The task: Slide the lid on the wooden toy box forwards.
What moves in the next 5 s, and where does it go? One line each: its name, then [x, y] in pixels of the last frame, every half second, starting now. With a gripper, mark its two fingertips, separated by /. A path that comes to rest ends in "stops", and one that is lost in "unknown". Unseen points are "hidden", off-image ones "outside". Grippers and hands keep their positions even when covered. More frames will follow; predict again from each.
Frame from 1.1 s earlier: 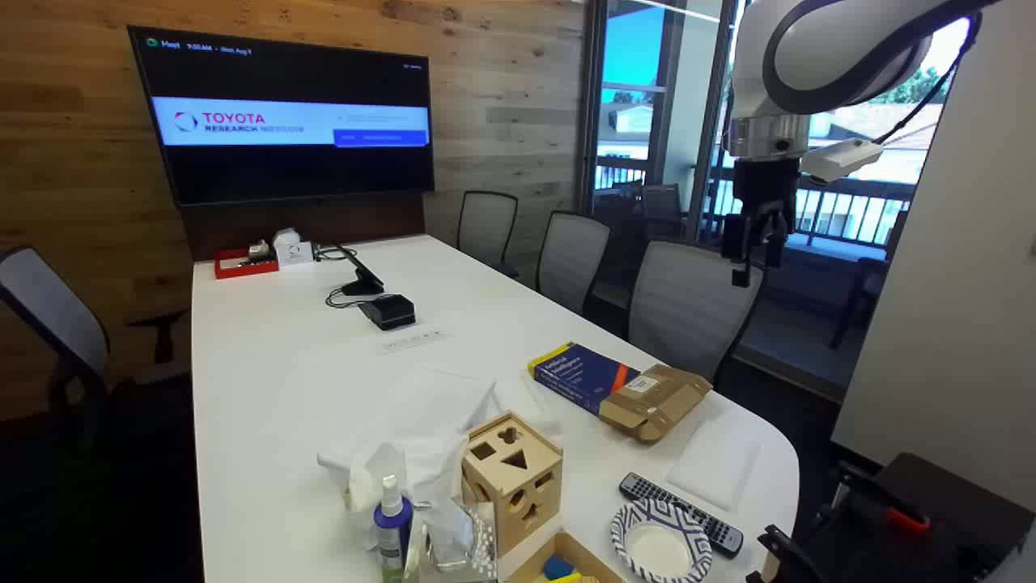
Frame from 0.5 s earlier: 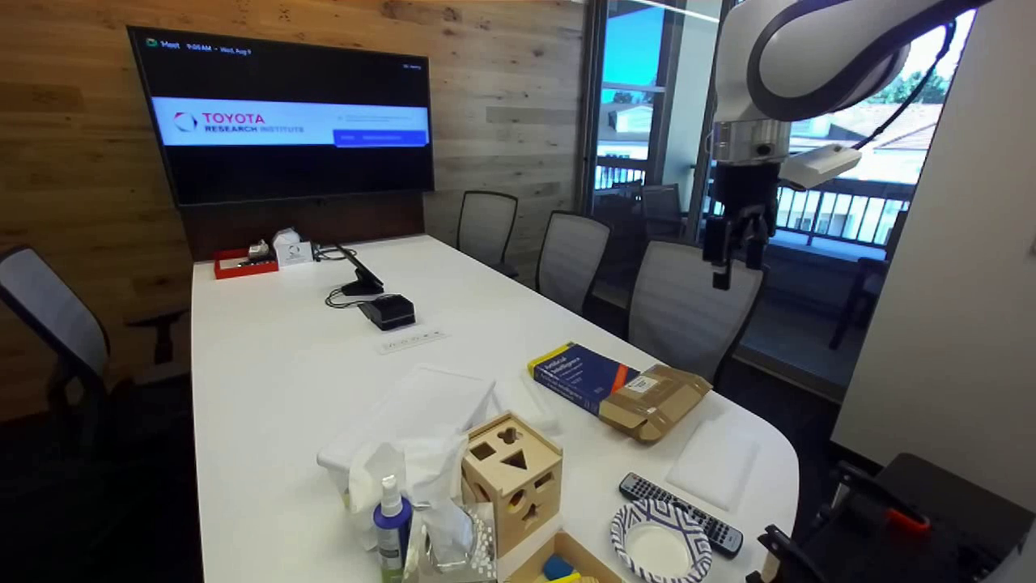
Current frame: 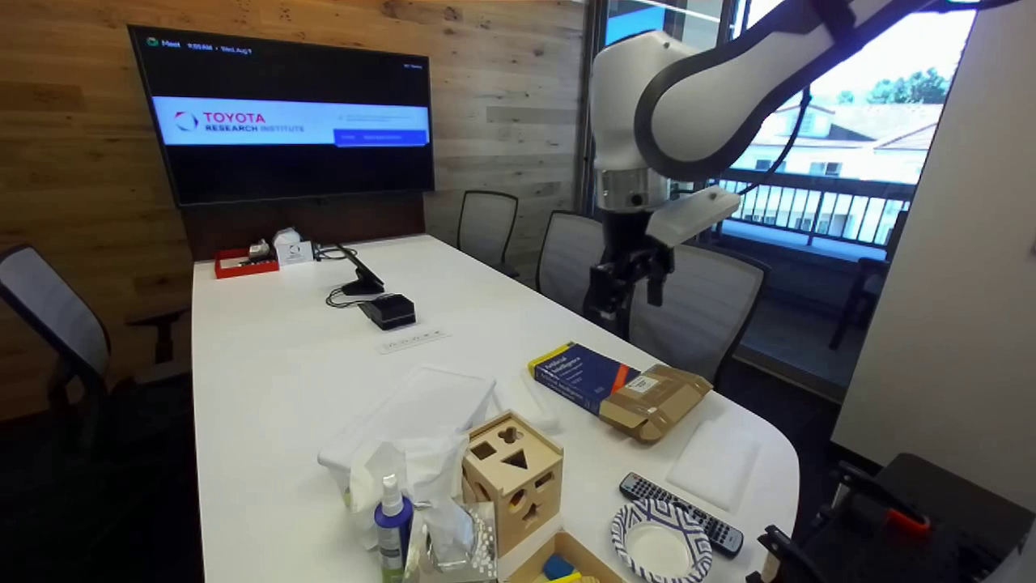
wooden lid with shape holes: [510, 453] [510, 453] [510, 453] [510, 453] [510, 454] [510, 455] [512, 460] [517, 471] [522, 482] [528, 492] [535, 501]
wooden toy box: [512, 484] [512, 484] [512, 484] [512, 484] [512, 485] [512, 485] [513, 490] [515, 499] [518, 508] stops
gripper: [650, 305]/[613, 330] [570, 357]/[532, 382] [529, 392]/[491, 414] [520, 427]/[481, 448] [516, 432]/[477, 453] [511, 435]/[472, 456] [511, 441]/[470, 460] [512, 455]/[469, 475] [522, 466]/[477, 484] [531, 475]/[485, 493] [538, 482]/[492, 501]

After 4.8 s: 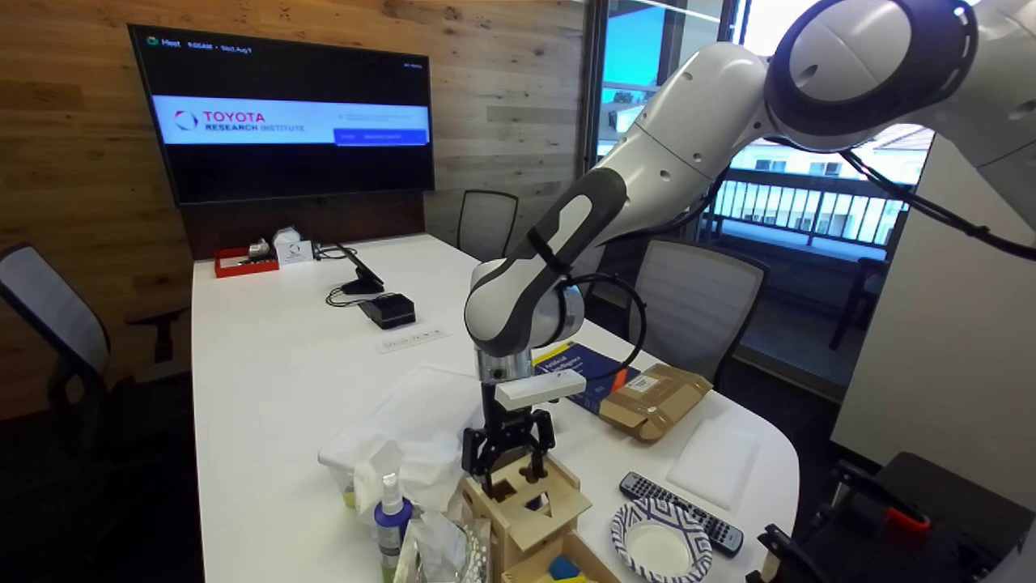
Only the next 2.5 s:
wooden lid with shape holes: [533, 497] [539, 508] [545, 518] stops
gripper: [535, 479]/[490, 497] [543, 488]/[497, 507] [549, 495]/[502, 515] [546, 493]/[499, 512] [536, 466]/[490, 483] [546, 396]/[500, 417]

